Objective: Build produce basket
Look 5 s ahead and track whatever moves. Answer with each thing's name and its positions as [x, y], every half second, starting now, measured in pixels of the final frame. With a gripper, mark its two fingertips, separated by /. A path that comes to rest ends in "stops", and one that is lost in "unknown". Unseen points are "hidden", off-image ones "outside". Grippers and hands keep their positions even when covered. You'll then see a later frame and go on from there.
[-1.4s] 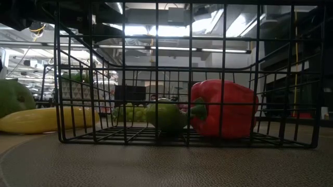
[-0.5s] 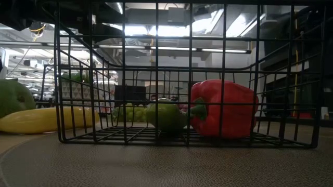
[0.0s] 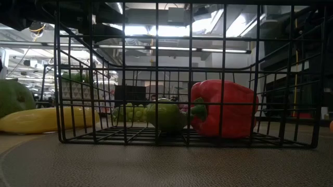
orange tomato cluster: [332, 126] [299, 88] [266, 50] [246, 28] [234, 24] [213, 14] [200, 6] [198, 5] [196, 20] [200, 13] [203, 10]
robot's right gripper: outside [311, 100]/[311, 100] [262, 34]/[262, 34] [252, 18]/[252, 18] [246, 23]/[246, 23] [219, 17]/[219, 17] outside [200, 2]/[200, 2] [203, 17]/[203, 17] [208, 3]/[208, 3] outside

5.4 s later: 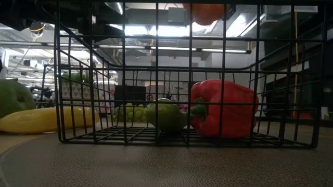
orange tomato cluster: [206, 11] [207, 12] [208, 13] [209, 14] [202, 47] [191, 103] [188, 114] stops
green cucumber: [166, 116] [166, 116] [166, 116] [166, 116] [164, 115] [160, 115] stops
robot's right gripper: outside outside/[208, 0] outside/[208, 1] outside/[208, 1] [208, 0]/[207, 3] outside/[206, 1] outside outside outside outside outside

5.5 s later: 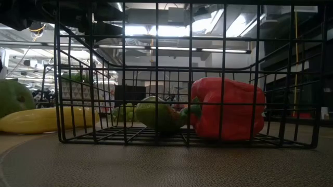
green cucumber: [159, 115] [159, 115] [159, 115] [159, 115] [159, 115] [159, 115] [159, 115] [159, 115] [159, 115] [165, 118] [173, 120]

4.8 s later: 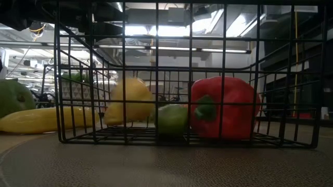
yellow banana: [48, 119] [48, 119] [48, 119] [48, 119] [48, 119] [48, 119] [48, 117] [48, 112] [46, 106] [45, 119] [45, 115]
robot's left gripper: [127, 30]/[130, 19] [127, 30]/[130, 19] [127, 29]/[130, 18] [118, 54]/[119, 39] [99, 20]/[92, 3] [63, 28]/[45, 2] [52, 67]/[29, 55] [48, 96]/[27, 92] [38, 124]/[10, 131] [46, 128]/[19, 134] [41, 130]/[23, 134]
robot's right gripper: outside outside outside/[277, 8] outside outside outside outside outside outside/[307, 3] stops

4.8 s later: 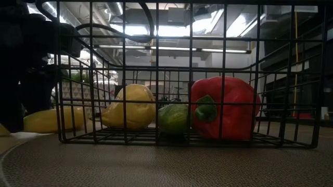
green cucumber: [174, 119] [172, 120] [169, 120] [168, 120] stops
yellow pear: [130, 108] [133, 108] [137, 108] [139, 108] [139, 108] [139, 108] [139, 108] [139, 108] [139, 108] [137, 108] [133, 109]
yellow banana: [43, 121] [49, 106] [56, 90] [67, 70] [113, 6] hidden hidden hidden hidden [188, 72] [184, 72]
robot's left gripper: [46, 129]/[20, 134] [34, 131]/[32, 132] [31, 116]/[31, 116] [52, 73]/[52, 72] [117, 2]/[117, 2] outside outside outside outside outside outside
robot's right gripper: outside/[307, 4] outside/[307, 3] outside/[306, 3] outside/[307, 4] outside/[307, 5] outside/[310, 4] stops

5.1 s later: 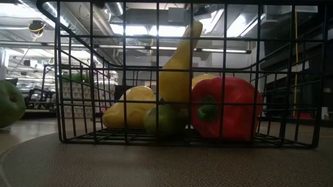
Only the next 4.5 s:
large green mango: [5, 104] [5, 104] [5, 104] [5, 104] [5, 104] [9, 104] [11, 105] [17, 105] [20, 105] [17, 105]
dark grape bunch: hidden hidden hidden hidden hidden hidden hidden hidden [18, 43] [79, 28]
robot's left gripper: outside outside [24, 47]/[16, 36] outside outside outside outside outside [4, 21]/[4, 21] [83, 10]/[83, 10]

